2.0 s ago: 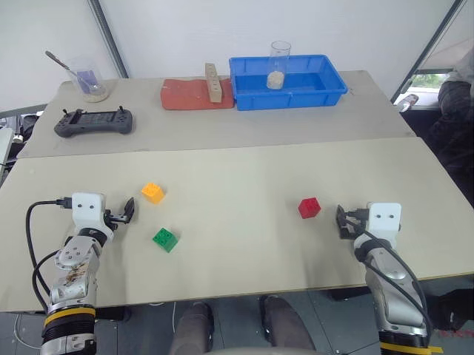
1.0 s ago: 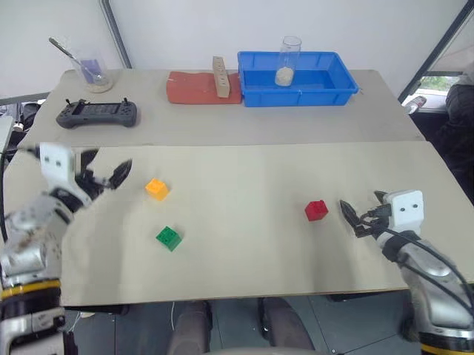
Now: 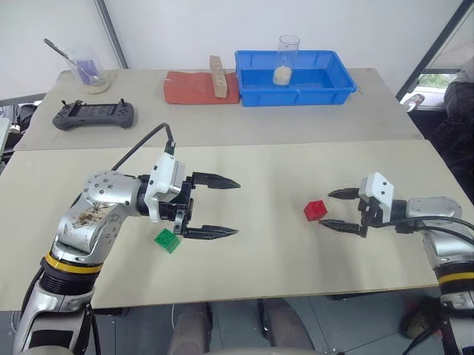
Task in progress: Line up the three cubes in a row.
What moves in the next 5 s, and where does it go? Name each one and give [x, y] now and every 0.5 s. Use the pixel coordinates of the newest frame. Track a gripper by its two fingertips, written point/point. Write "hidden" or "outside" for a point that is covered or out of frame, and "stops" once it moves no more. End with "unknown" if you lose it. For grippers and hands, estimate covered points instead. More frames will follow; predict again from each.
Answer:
red cube: [313, 210] [313, 210] [307, 208] [264, 202] [262, 205] [273, 204] [280, 205] [280, 205] [280, 205] [280, 205] [285, 205]
green cube: [166, 240] [166, 240] [166, 240] [166, 240] [166, 240] [166, 240] [166, 240] [166, 240] [166, 240] [164, 237] [196, 208]
left gripper: [238, 231]/[241, 186] [238, 239]/[240, 193] [232, 233]/[230, 189] [206, 238]/[197, 200] [202, 250]/[190, 211] [205, 249]/[194, 210] [200, 247]/[187, 210] [166, 239]/[144, 211] [179, 246]/[159, 221] [179, 236]/[158, 230] [210, 215]/[199, 200]
right gripper: [318, 221]/[327, 195] [311, 221]/[314, 199] [303, 218]/[307, 200] [263, 211]/[265, 193] [263, 213]/[262, 197] [274, 214]/[272, 196] [278, 221]/[274, 193] [264, 228]/[257, 186] [254, 234]/[249, 189] [258, 226]/[256, 181] [268, 220]/[269, 179]

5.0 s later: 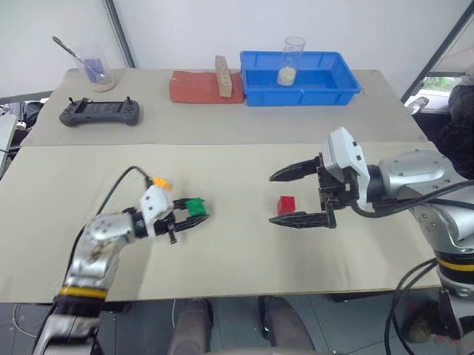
green cube: [196, 208] [222, 208] [235, 208] stops
yellow cube: [159, 187] [159, 187] [159, 187] [159, 187] [159, 187] [159, 187] [159, 187] [161, 187] [161, 186] [182, 195] [202, 206]
left gripper: [210, 215]/[199, 200] [233, 217]/[224, 200] [244, 217]/[237, 200] [247, 214]/[240, 197] [245, 213]/[240, 190] [233, 209]/[228, 178] [192, 193]/[173, 171] [181, 192]/[158, 178] [175, 191]/[156, 181] [191, 202]/[177, 192] [207, 214]/[199, 199]
right gripper: [268, 220]/[269, 179] [275, 219]/[279, 179] [278, 216]/[283, 177] [277, 215]/[283, 175] [277, 215]/[283, 175] [276, 212]/[283, 174] [267, 207]/[272, 166] [258, 204]/[262, 161] [257, 201]/[261, 158] [261, 203]/[266, 161] [266, 205]/[272, 164]

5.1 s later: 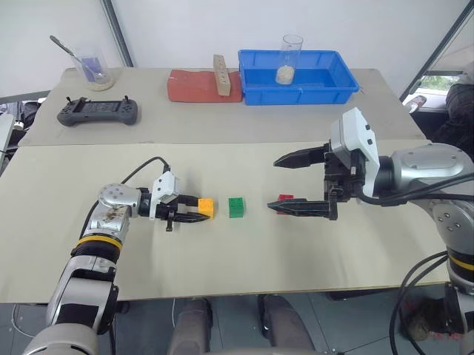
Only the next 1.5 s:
yellow cube: [206, 208] [204, 206] [196, 206] [196, 206]
left gripper: [210, 217]/[203, 200] [208, 216]/[201, 198] [199, 220]/[196, 197] [179, 211]/[178, 180]
right gripper: [267, 205]/[273, 164] [269, 204]/[276, 164] [269, 204]/[276, 164] [279, 203]/[288, 166]

